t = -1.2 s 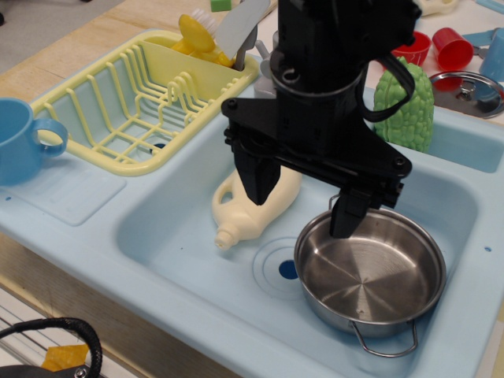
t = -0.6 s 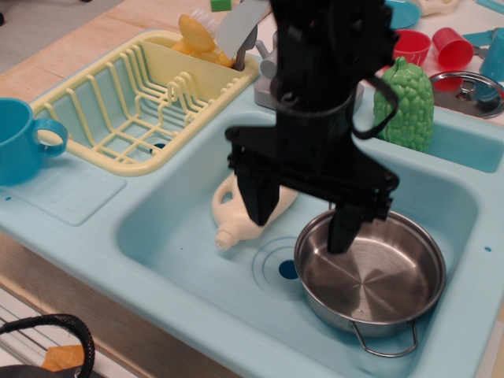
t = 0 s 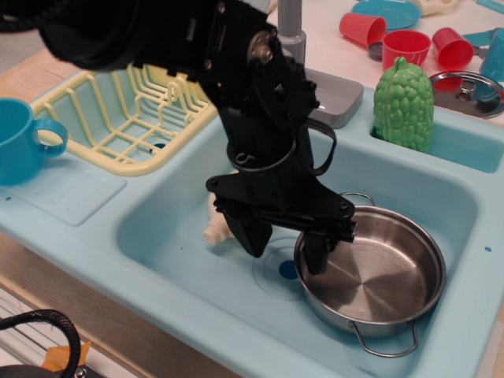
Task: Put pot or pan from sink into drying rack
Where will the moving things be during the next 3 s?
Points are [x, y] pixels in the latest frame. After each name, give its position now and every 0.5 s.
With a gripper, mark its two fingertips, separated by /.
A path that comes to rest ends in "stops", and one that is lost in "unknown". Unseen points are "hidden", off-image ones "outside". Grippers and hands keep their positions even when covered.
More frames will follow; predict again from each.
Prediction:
stainless steel pot: [369, 273] [348, 264] [333, 228] [318, 192] [258, 138] [186, 79] [143, 43]
black robot gripper: [257, 256]/[317, 273] [267, 261]/[287, 266] [249, 235]/[269, 239] [230, 208]/[250, 211] [177, 156]/[195, 157] [115, 98]/[131, 96] [78, 63]/[93, 60]

